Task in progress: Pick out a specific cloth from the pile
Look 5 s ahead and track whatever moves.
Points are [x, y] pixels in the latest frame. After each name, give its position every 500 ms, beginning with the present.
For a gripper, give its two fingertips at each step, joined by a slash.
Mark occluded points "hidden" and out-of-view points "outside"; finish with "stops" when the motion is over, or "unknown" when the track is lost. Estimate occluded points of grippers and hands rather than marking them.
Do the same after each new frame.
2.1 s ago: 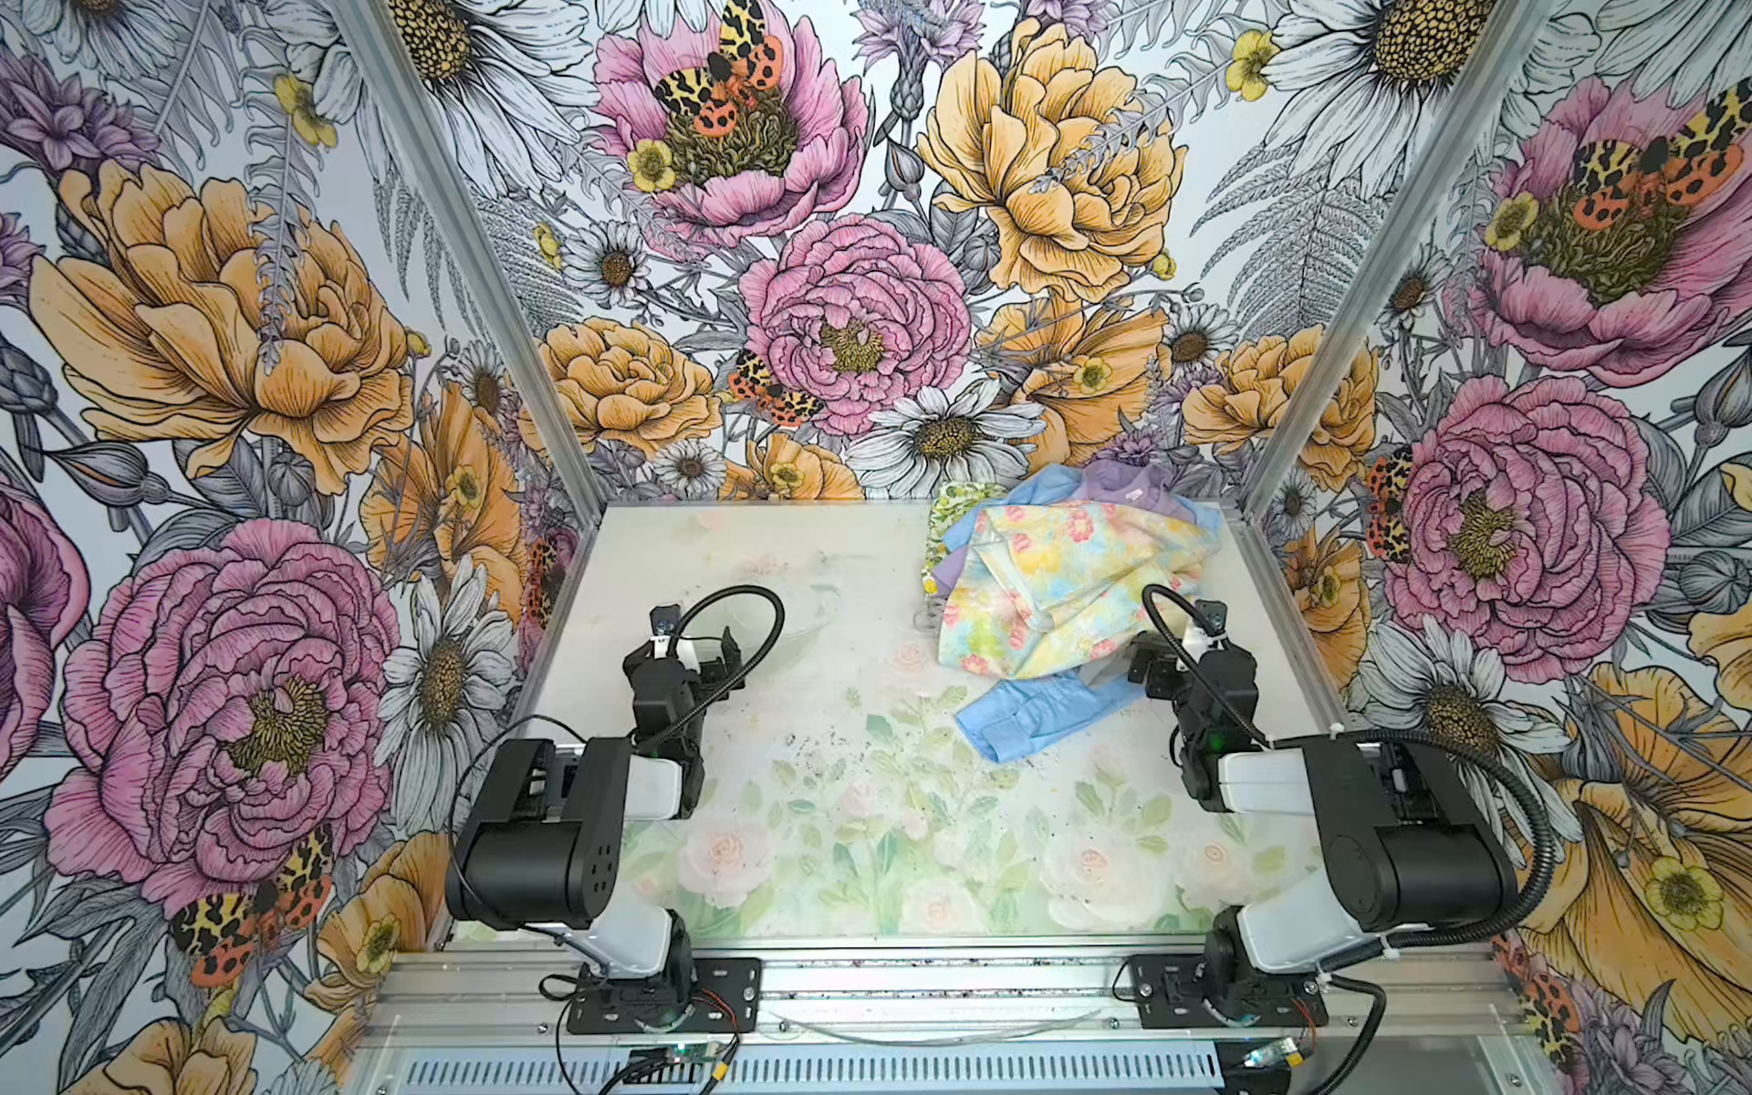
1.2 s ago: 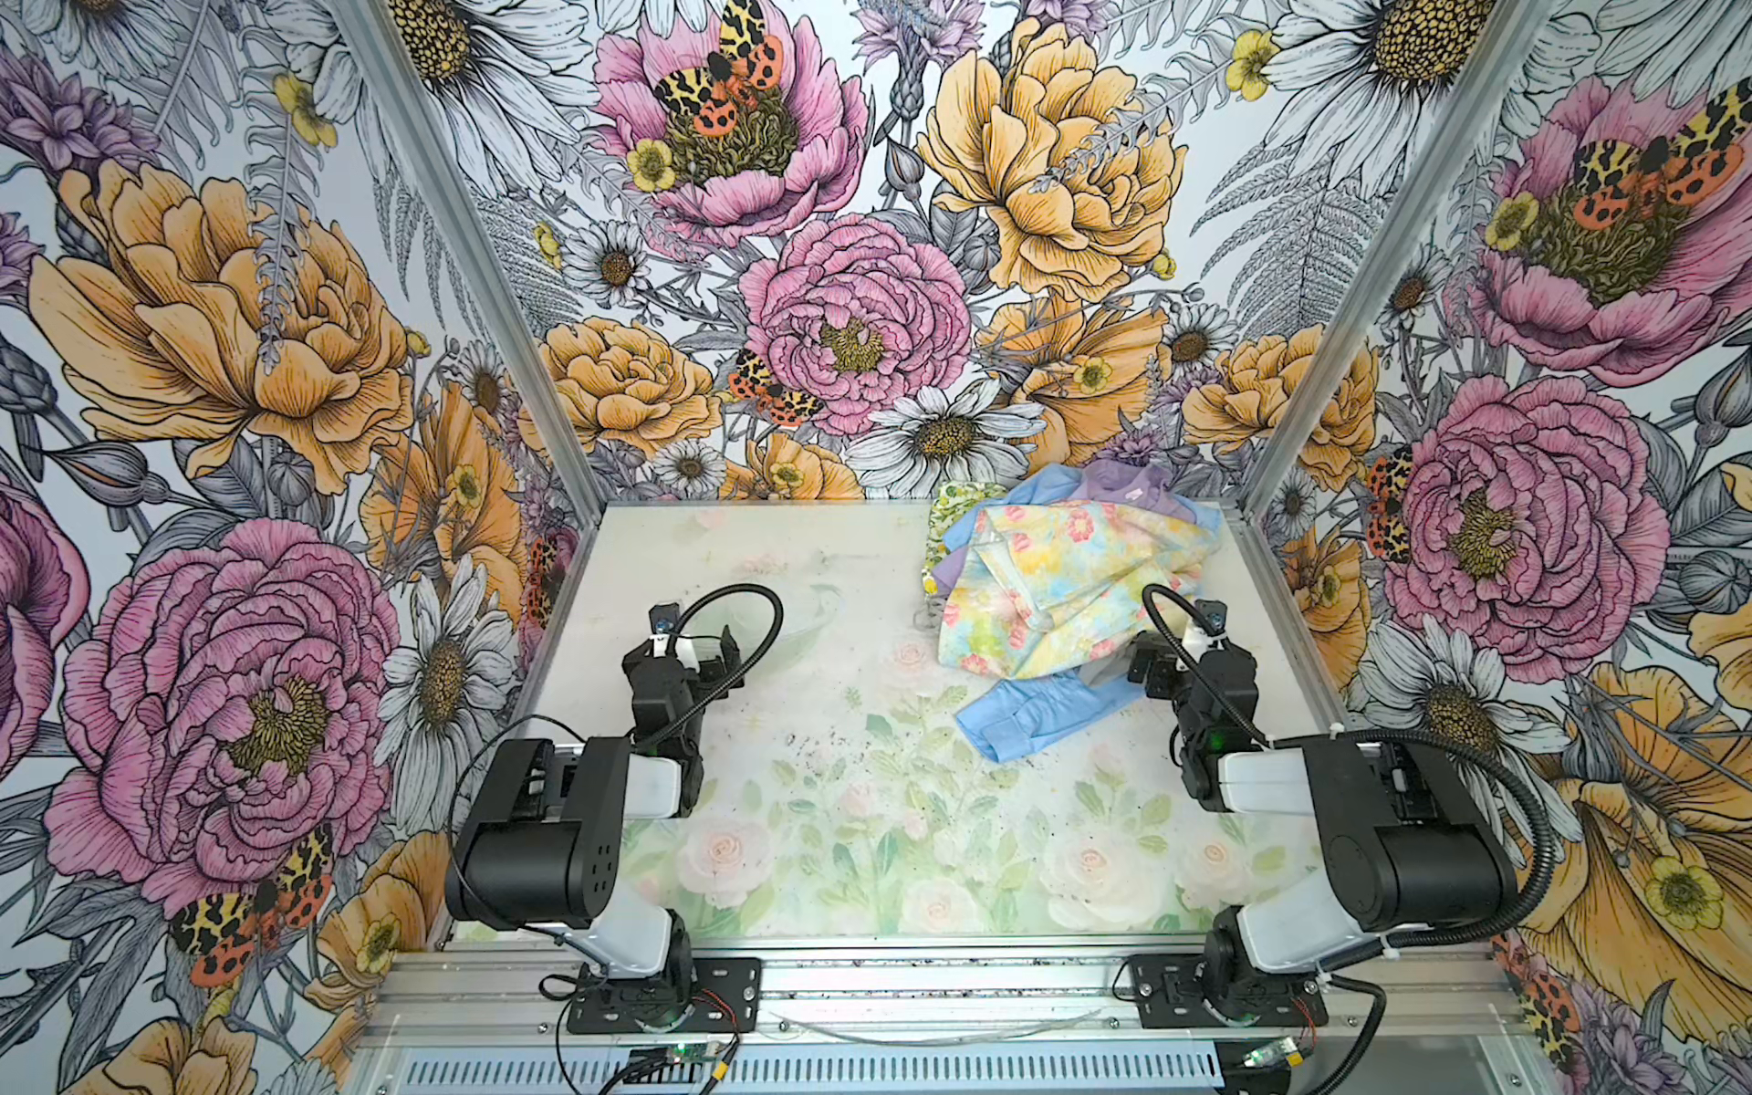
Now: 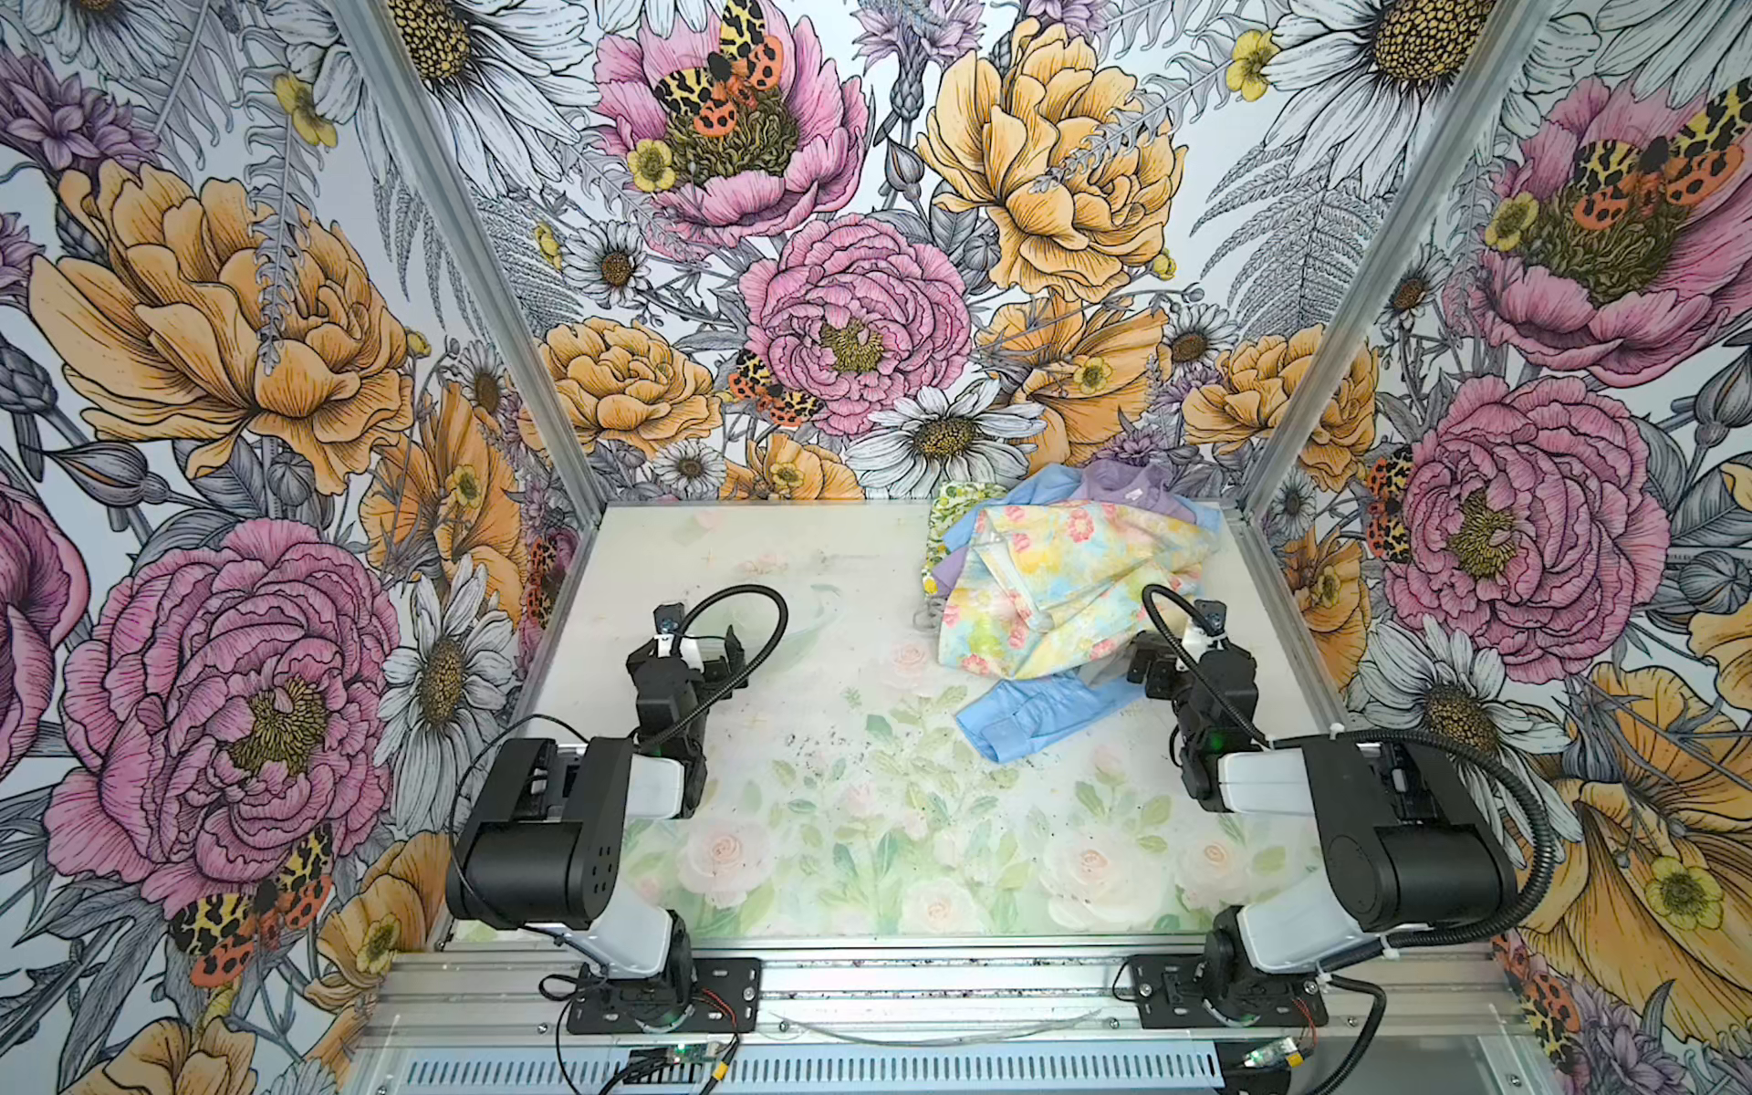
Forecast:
robot's left gripper: [664, 638]/[732, 631] [663, 638]/[732, 631] [690, 591]/[762, 588] [781, 570]/[852, 578] [877, 602]/[939, 627] [914, 631]/[973, 667] [906, 636]/[965, 672] [894, 630]/[954, 664] [895, 640]/[953, 676] [894, 643]/[951, 677] [874, 630]/[932, 660]
robot's right gripper: [1143, 632]/[1213, 640] [1148, 639]/[1220, 650] [1171, 624]/[1248, 642] [1189, 556]/[1266, 581] [1133, 525]/[1200, 540] [1088, 484]/[1135, 494] [1064, 478]/[1103, 486] [1066, 480]/[1098, 487] [1081, 479]/[1088, 480] [1066, 476]/[1068, 476] [1088, 385]/[1090, 385]

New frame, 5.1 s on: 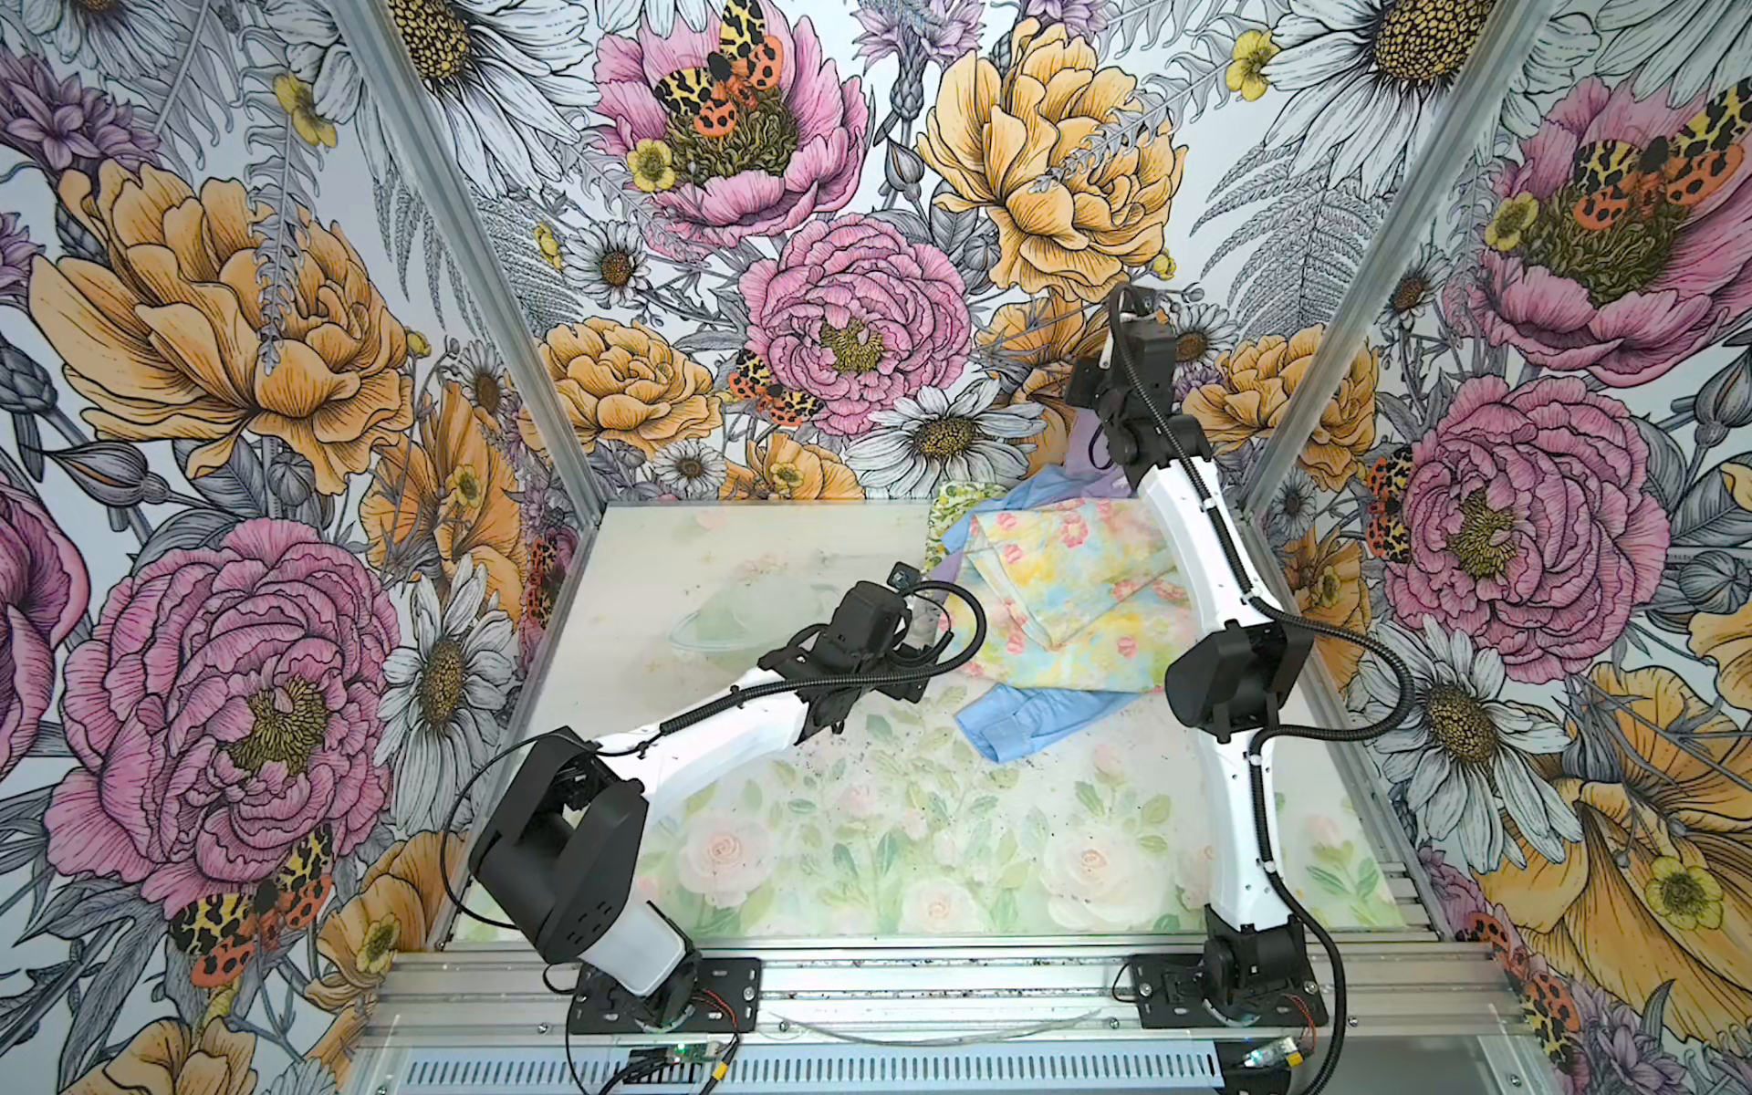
purple cloth: [1100, 474] [1117, 446] [1110, 524] [1112, 556] [1117, 577] [1118, 576] [1119, 575] [1126, 512] [1151, 416] [1081, 437] [999, 493]
pastel floral cloth: [1073, 594] [1076, 597] [1068, 602] [1068, 602] [1068, 602] [1068, 602] [1068, 602] [1074, 610] [1077, 627] stops
robot's left gripper: [869, 627]/[928, 656] [858, 613]/[918, 638] [858, 597]/[921, 617] [878, 591]/[944, 611] [883, 597]/[948, 632] [893, 622]/[950, 658] [887, 617]/[944, 651] [885, 618]/[941, 650] [884, 618]/[941, 648] [850, 601]/[910, 623] [824, 583]/[887, 600]
robot's right gripper: [1095, 355]/[1097, 356] [1126, 291]/[1128, 291] [1097, 529]/[1099, 529] [1078, 582]/[1114, 592] [1103, 515]/[1171, 529] [1086, 509]/[1142, 509] [1113, 496]/[1117, 496] [1152, 430]/[1156, 430] [1216, 271]/[1221, 272] [1143, 274]/[1147, 274] [1050, 360]/[1055, 360]

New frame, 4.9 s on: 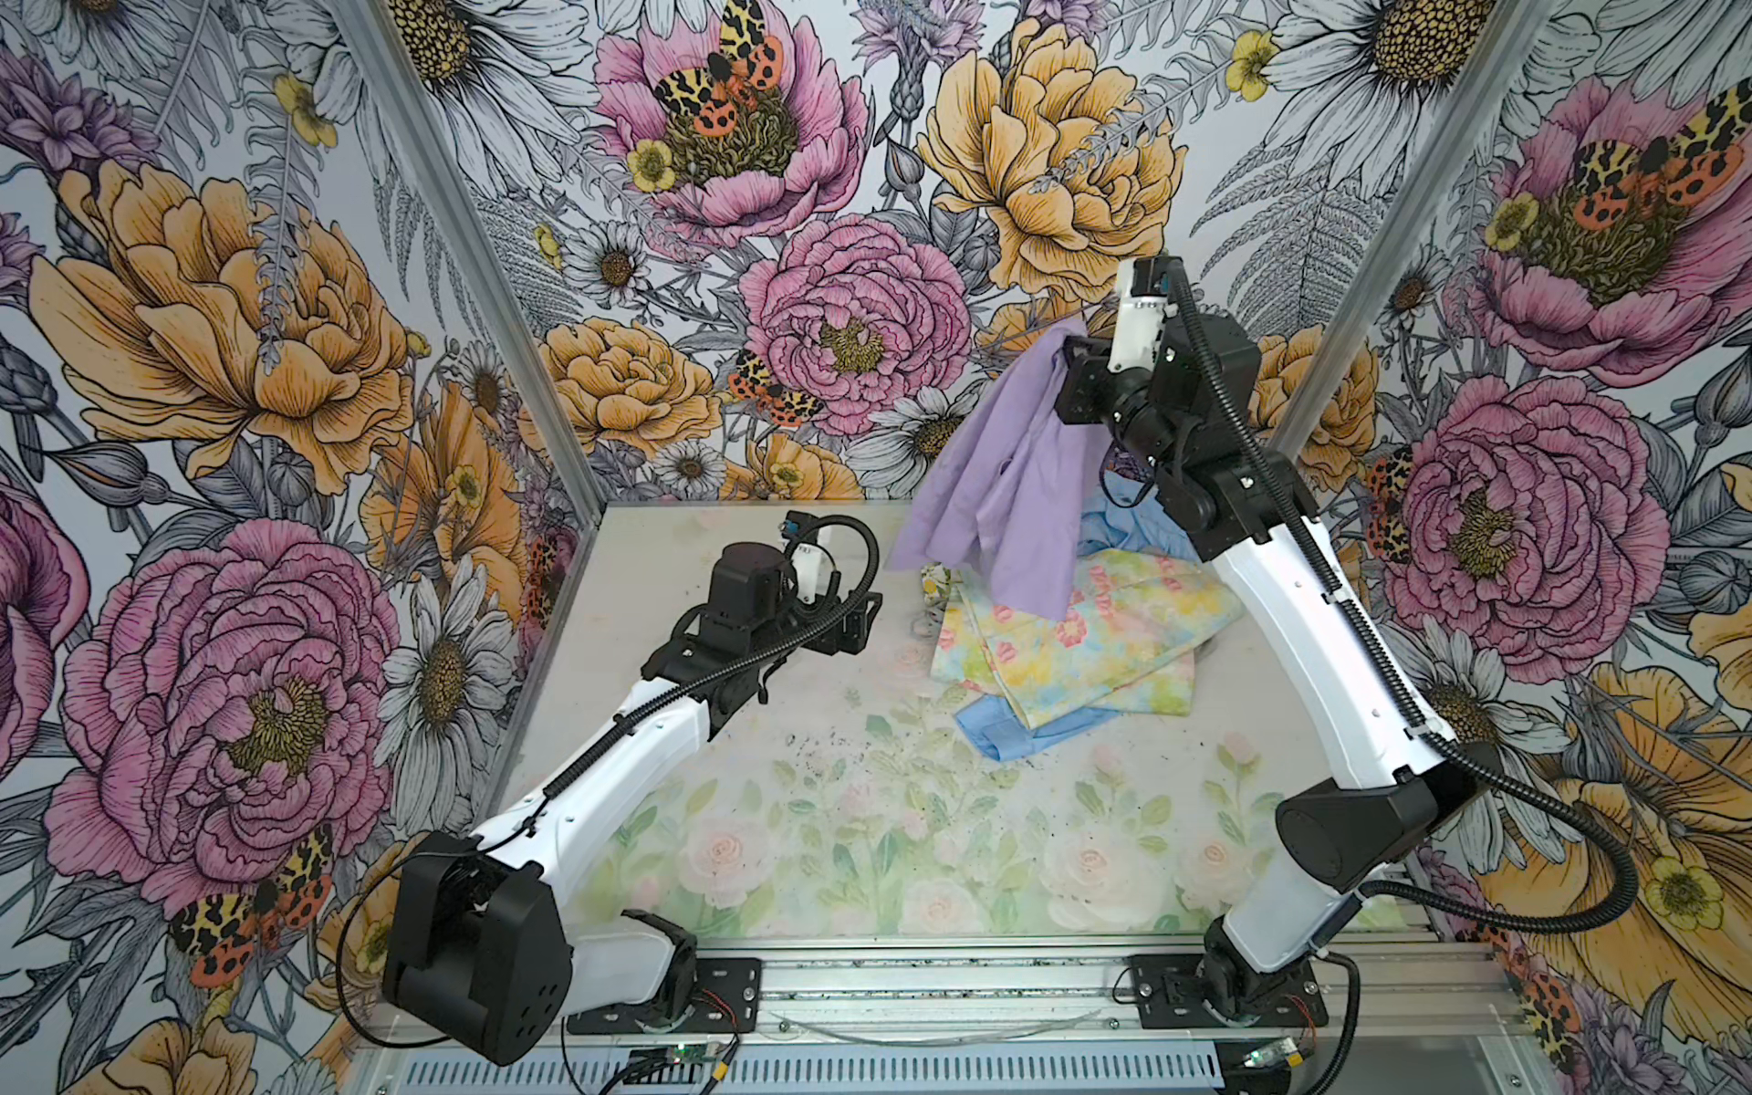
purple cloth: [1002, 482] [988, 537] [999, 542] [991, 534] [871, 539] [775, 553] [691, 549] [673, 531] [654, 602] [655, 622] [660, 637]
robot's left gripper: [818, 585]/[880, 600] [879, 573]/[941, 601] [941, 520]/[1002, 551] [973, 495]/[976, 496] [869, 453]/[872, 453] [744, 457]/[748, 458] [676, 465]/[679, 465] [627, 437]/[631, 437] [624, 537]/[627, 536] [617, 581]/[619, 580] [634, 637]/[636, 635]
robot's right gripper: [1071, 341]/[1076, 341] [1006, 423]/[1010, 423] [1006, 427]/[1010, 428] [1013, 442]/[1017, 442] [974, 492]/[1017, 488] [979, 585]/[1033, 570] [989, 632]/[1039, 612] [981, 636]/[1030, 616] [972, 625]/[1019, 606] [979, 642]/[1025, 623] [984, 652]/[1032, 634]

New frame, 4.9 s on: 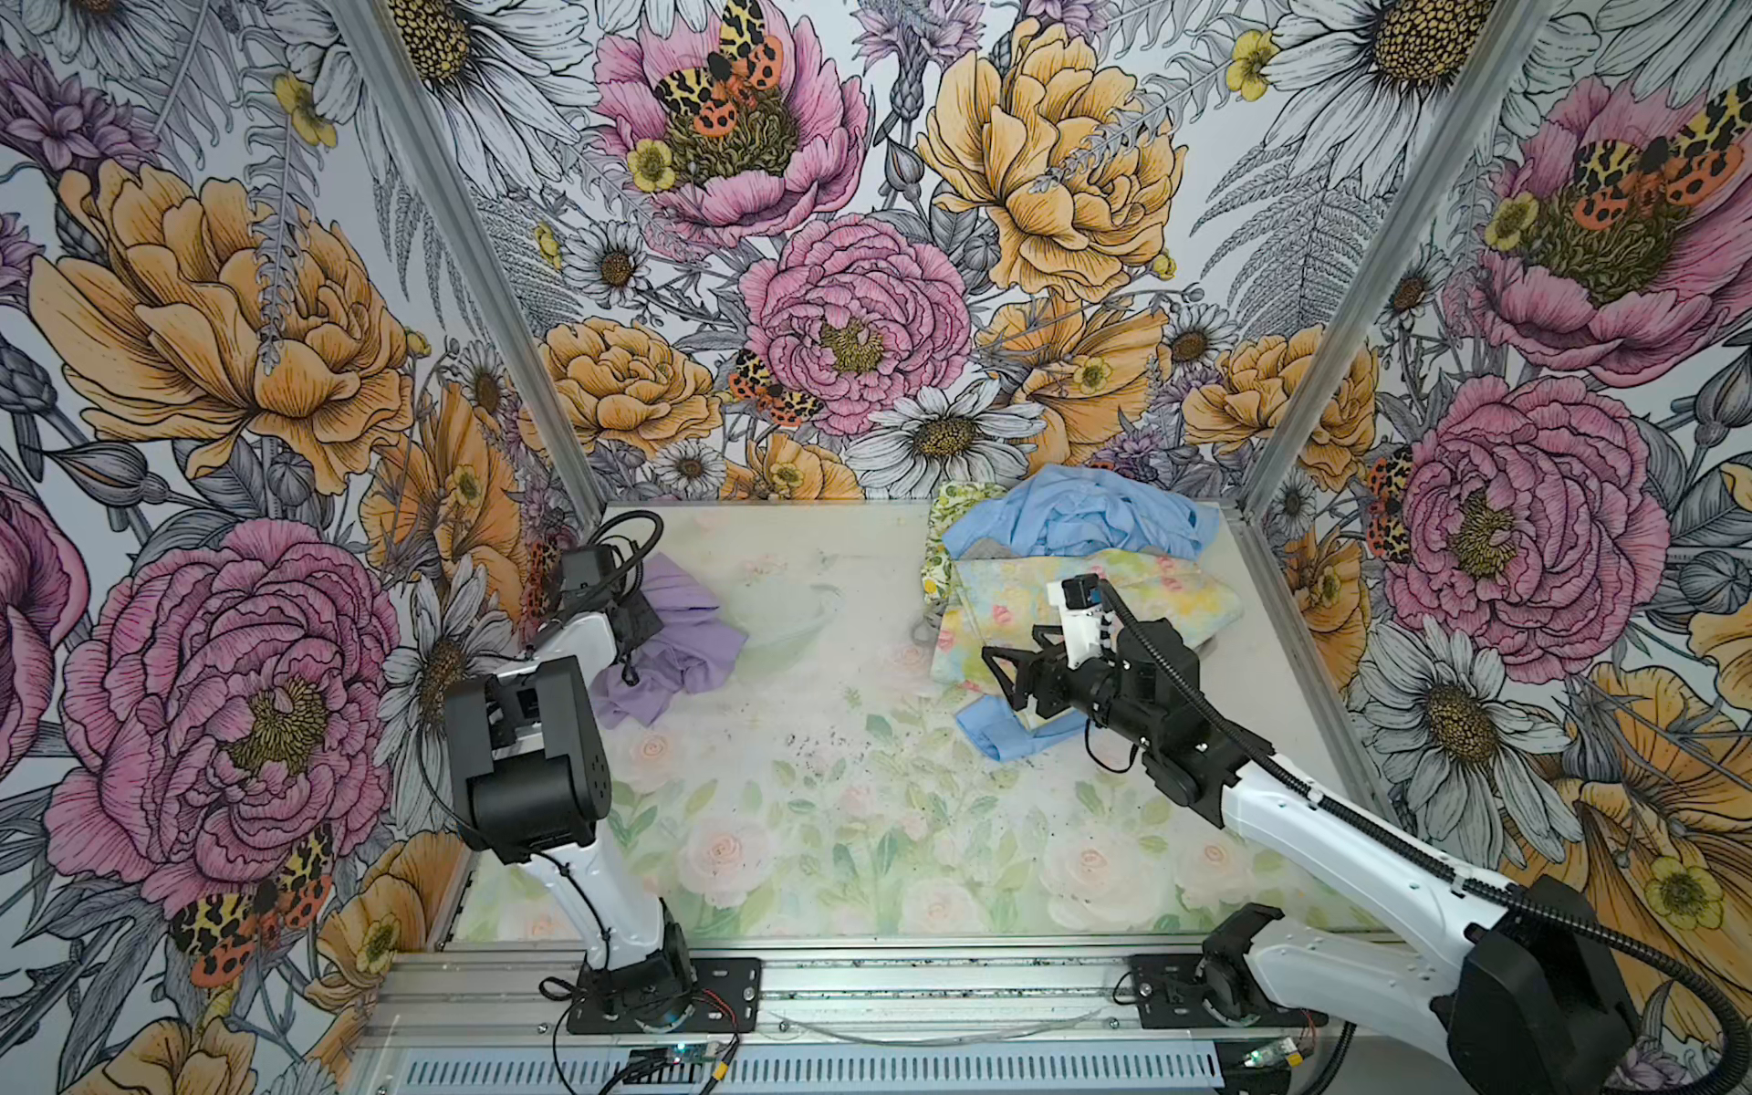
robot's left gripper: [630, 629]/[632, 628] [646, 640]/[649, 638] [651, 617]/[655, 615] [632, 610]/[683, 583] [623, 588]/[687, 562] [645, 559]/[716, 541] [656, 605]/[725, 591] [645, 635]/[714, 620] stops
robot's right gripper: [983, 652]/[1031, 633] [988, 654]/[1037, 637] [971, 657]/[1021, 639] [962, 642]/[1013, 624] [970, 628]/[1024, 610] [1036, 587]/[1103, 576] [1111, 599]/[1189, 597] [1151, 635]/[1226, 647] [1161, 644]/[1234, 659] [1152, 631]/[1222, 643] [1148, 630]/[1218, 640]

